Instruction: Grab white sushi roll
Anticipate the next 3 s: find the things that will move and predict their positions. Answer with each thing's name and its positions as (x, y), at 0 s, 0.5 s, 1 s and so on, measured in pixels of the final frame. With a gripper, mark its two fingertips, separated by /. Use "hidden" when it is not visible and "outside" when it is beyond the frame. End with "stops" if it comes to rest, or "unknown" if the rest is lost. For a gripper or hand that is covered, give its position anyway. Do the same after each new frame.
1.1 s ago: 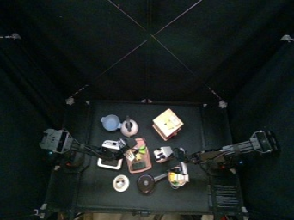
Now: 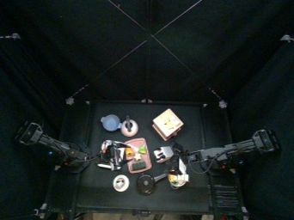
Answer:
robot's left gripper: (129, 148)/(130, 160) (121, 143)/(124, 154) (127, 156)/(124, 168) (126, 158)/(121, 170) stops
robot's right gripper: (166, 172)/(168, 163) (167, 171)/(168, 163) (172, 174)/(175, 166) (182, 181)/(184, 171) (180, 183)/(182, 172) stops

